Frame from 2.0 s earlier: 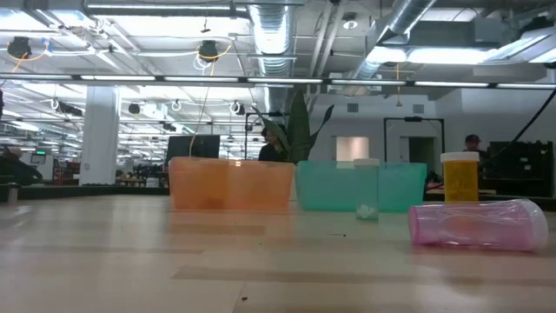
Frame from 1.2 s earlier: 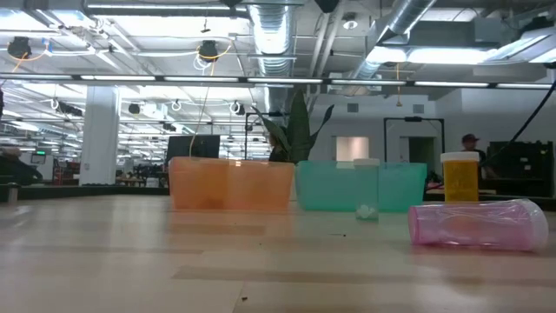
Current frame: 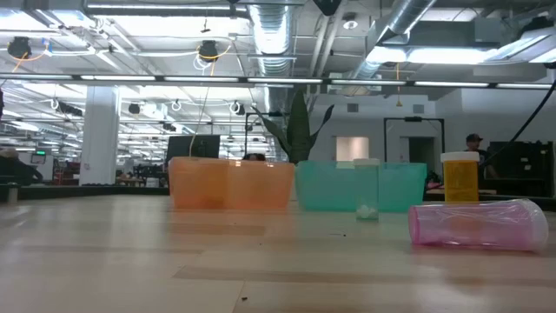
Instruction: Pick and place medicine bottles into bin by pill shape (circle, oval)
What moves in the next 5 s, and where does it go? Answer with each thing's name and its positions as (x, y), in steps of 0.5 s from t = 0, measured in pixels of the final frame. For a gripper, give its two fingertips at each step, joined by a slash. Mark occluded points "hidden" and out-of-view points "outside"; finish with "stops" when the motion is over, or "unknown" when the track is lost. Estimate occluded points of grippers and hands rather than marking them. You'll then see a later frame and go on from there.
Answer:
clear pill bottle with white cap: hidden hidden hidden hidden (271, 22) (261, 83) (250, 143) (251, 163) (254, 173) (254, 178) (254, 182)
robot's left gripper: outside outside outside outside (254, 26)/(258, 9) (250, 99)/(254, 92) (247, 132)/(252, 130) (246, 155)/(251, 155) (250, 160)/(256, 160) (249, 171)/(255, 172) (249, 176)/(255, 178)
robot's right gripper: outside outside outside outside outside/(342, 21) outside outside outside outside outside outside

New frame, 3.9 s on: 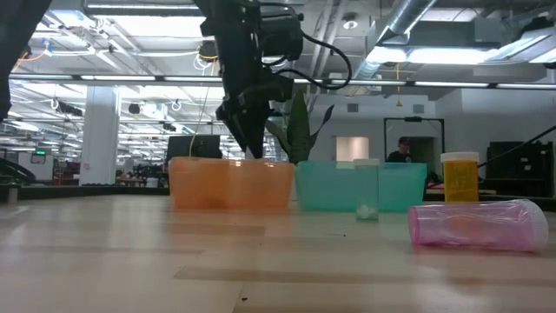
clear pill bottle with white cap: (254, 172) (254, 177) (254, 181) stops
robot's left gripper: (251, 159)/(257, 159) (251, 169)/(257, 169) (250, 172)/(256, 174) (248, 178)/(254, 180) (245, 176)/(254, 178) (256, 137)/(266, 135) (316, 36)/(325, 9) (398, 89)/(415, 56) (436, 158)/(465, 134) (473, 136)/(514, 105) (508, 126)/outside

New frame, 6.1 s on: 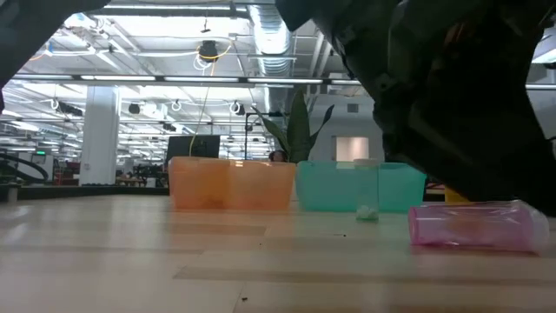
robot's left gripper: (515, 215)/outside (519, 216)/(551, 215) (527, 234)/(551, 233) (471, 140)/(485, 133) outside outside outside outside outside outside outside

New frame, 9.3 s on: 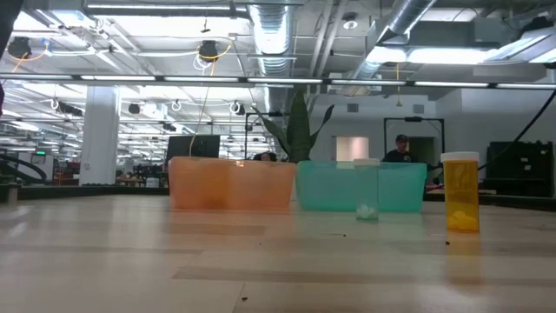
pink pill bottle: hidden hidden hidden (330, 157) (340, 177) (343, 184) (342, 186) (341, 188) (341, 188) hidden hidden
robot's left gripper: outside outside (335, 41)/(343, 34) (326, 155)/(332, 155) (344, 157)/(352, 157) (353, 171)/(361, 172) (347, 173)/(354, 174) (345, 174)/(351, 175) (343, 173)/(352, 175) (336, 139)/(349, 136) (353, 55)/(353, 37)

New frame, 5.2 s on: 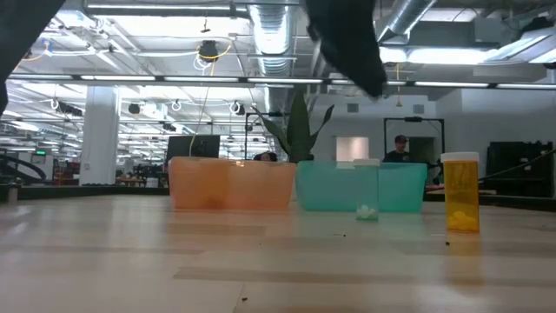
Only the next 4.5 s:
robot's left gripper: (376, 95)/(378, 85) (364, 161)/(362, 163) (368, 161)/(368, 162) (370, 162)/(369, 160) (367, 163)/(366, 163) (368, 163)/(367, 162) (370, 175)/(370, 176) (372, 175)/(373, 176) stops

